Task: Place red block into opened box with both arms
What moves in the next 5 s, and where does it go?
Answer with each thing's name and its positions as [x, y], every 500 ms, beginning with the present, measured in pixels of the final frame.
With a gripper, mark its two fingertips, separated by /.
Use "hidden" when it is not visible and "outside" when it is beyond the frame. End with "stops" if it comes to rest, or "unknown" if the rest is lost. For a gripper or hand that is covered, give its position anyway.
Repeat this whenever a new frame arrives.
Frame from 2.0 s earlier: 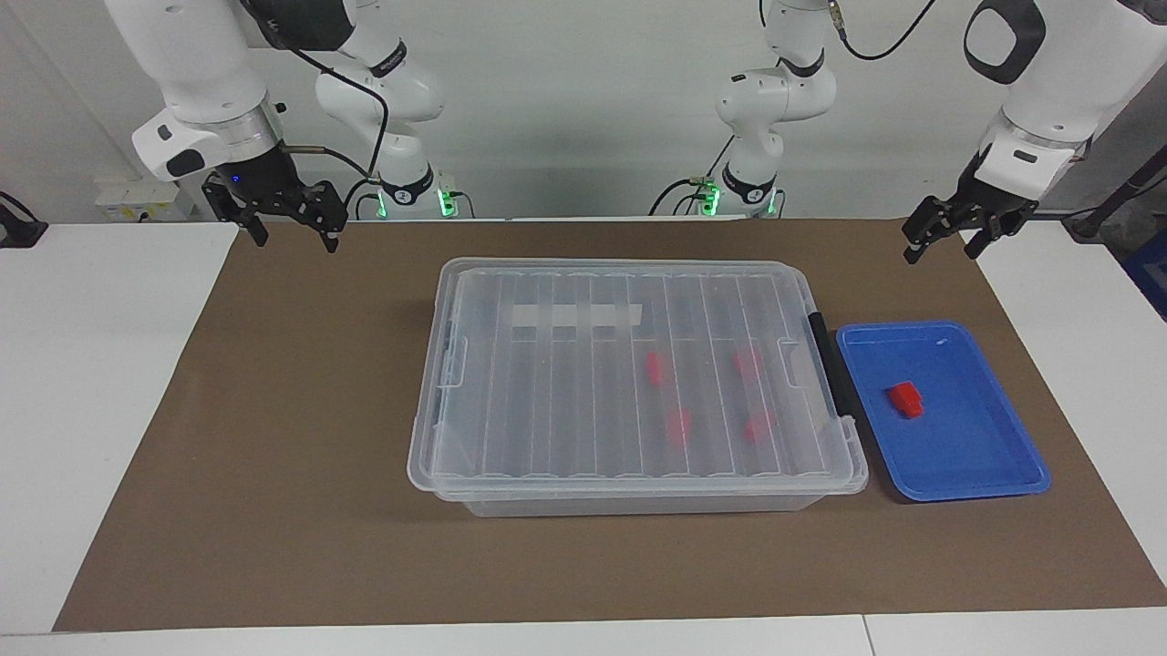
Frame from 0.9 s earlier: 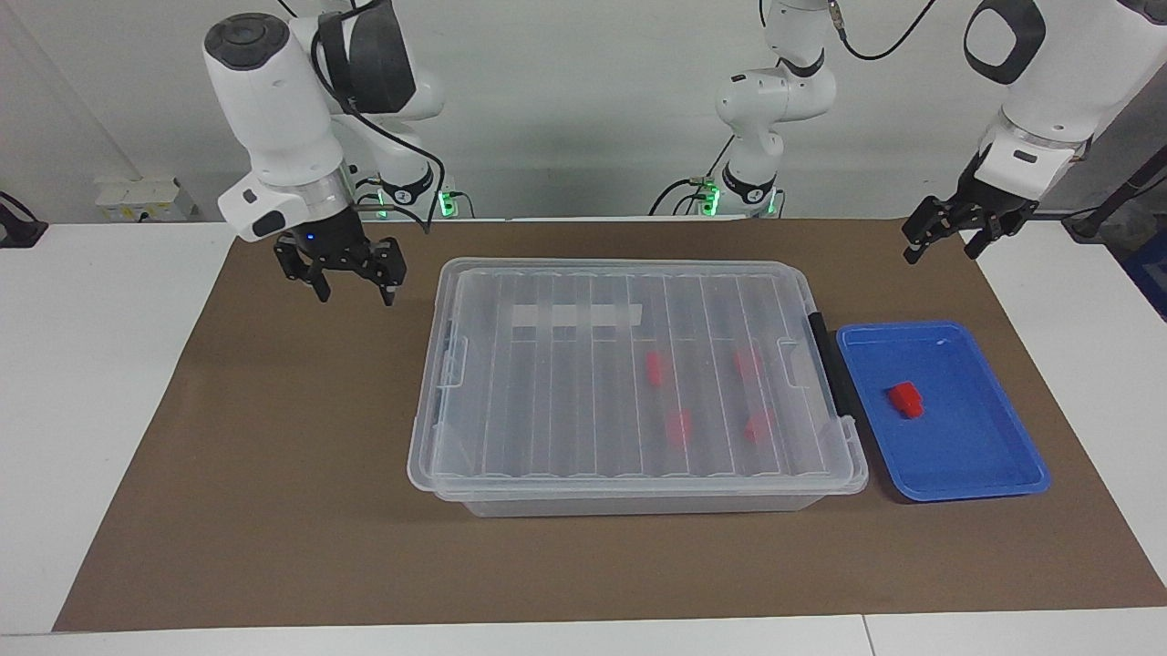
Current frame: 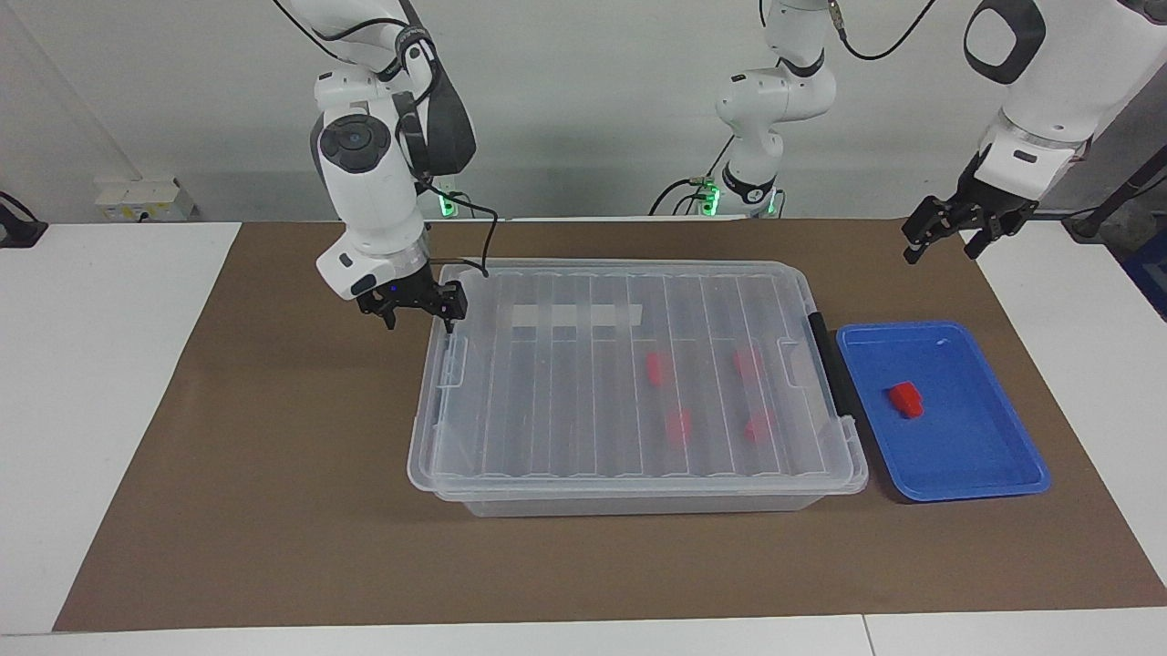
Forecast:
clear plastic lid: [625, 374] [620, 374] [568, 374] [515, 374] [480, 374] stops
red block: [906, 399] [906, 399] [906, 399] [906, 399] [906, 399] [906, 399] [906, 399] [906, 399] [907, 400] [911, 398] [910, 375]
robot's left gripper: [914, 258]/[971, 253] [914, 258]/[971, 253] [915, 258]/[972, 253] [922, 260]/[978, 254] [947, 299]/[999, 289] [912, 370]/[961, 362] [897, 401]/[942, 392] [896, 402]/[939, 393] [890, 403]/[930, 395] [899, 404]/[914, 401] [918, 377]/[934, 374]
robot's right gripper: [394, 326]/[448, 330] [384, 329]/[439, 328] [332, 334]/[389, 328] [285, 332]/[343, 318] [255, 335]/[311, 312] [249, 333]/[306, 309] [269, 275]/[332, 270] [295, 269]/[358, 277] [274, 241]/[339, 254] [264, 241]/[328, 255] [265, 242]/[329, 256]

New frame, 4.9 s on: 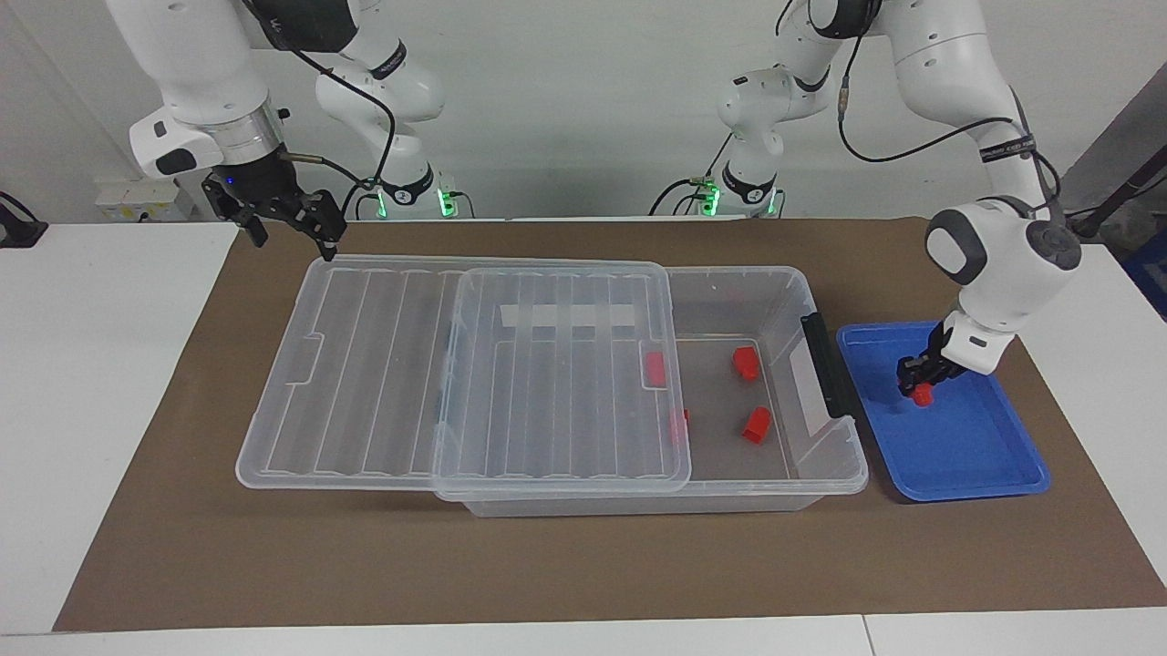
red block: [919, 388] [879, 330] [796, 339] [749, 365] [709, 386] [717, 389] stops
robot's left gripper: [908, 391]/[924, 387] [887, 325]/[905, 320] [776, 335]/[792, 328] [735, 371]/[751, 365] [700, 391]/[716, 385] [706, 394]/[722, 388] [710, 399]/[726, 394] [708, 401]/[724, 396] [700, 400]/[732, 390] [700, 400]/[732, 389] [717, 385]/[752, 372]
robot's right gripper: [265, 242]/[329, 256] [265, 242]/[329, 256] [265, 242]/[329, 256] [265, 242]/[329, 256] [265, 242]/[329, 256] [265, 242]/[329, 256] [265, 242]/[329, 256] [266, 244]/[329, 255] [267, 279]/[293, 282] [262, 311]/[263, 311] [253, 335]/[253, 335]

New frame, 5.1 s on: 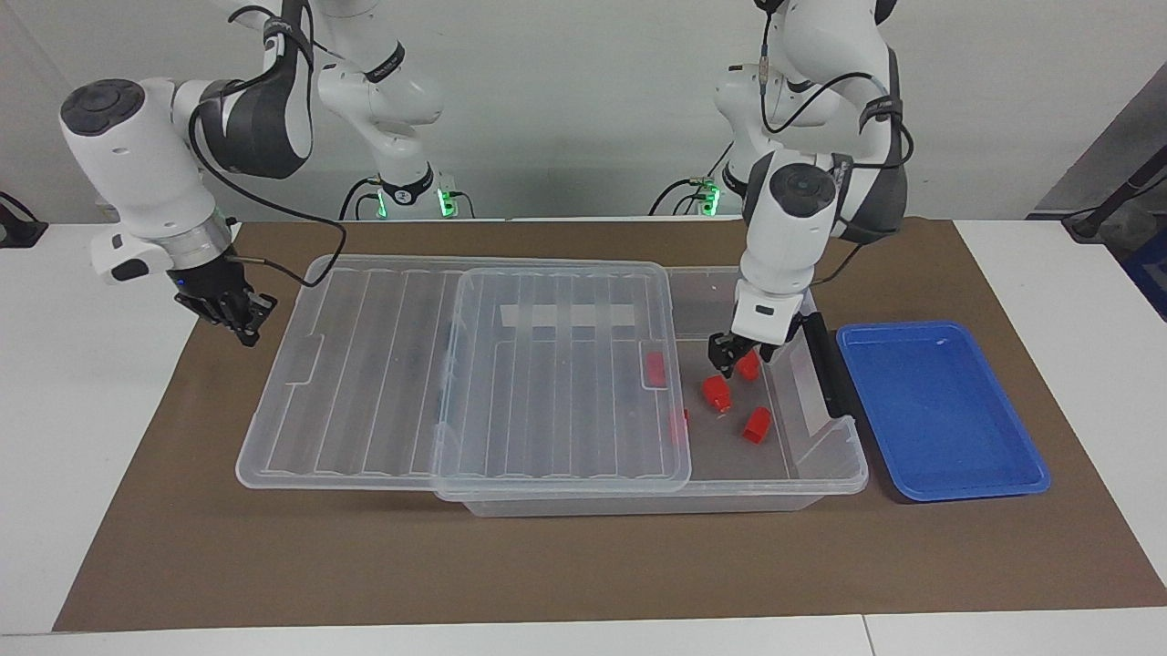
clear plastic lid: [476, 374] [476, 374] [490, 374] [532, 374] [584, 374] [620, 374] [631, 374] stops
robot's left gripper: [728, 375]/[764, 360] [810, 326]/[852, 309] [889, 261]/[947, 248] [888, 258]/[946, 247] [893, 255]/[951, 244] [905, 254]/[962, 242] stops
robot's right gripper: [252, 340]/[252, 341] [263, 359]/[264, 359] [276, 364]/[277, 364] [335, 363]/[336, 363] [385, 354]/[386, 354] [421, 345]/[421, 345] [434, 342]/[434, 342] [403, 333]/[403, 333] [335, 306]/[358, 308] [278, 247]/[343, 257] [270, 240]/[334, 252]

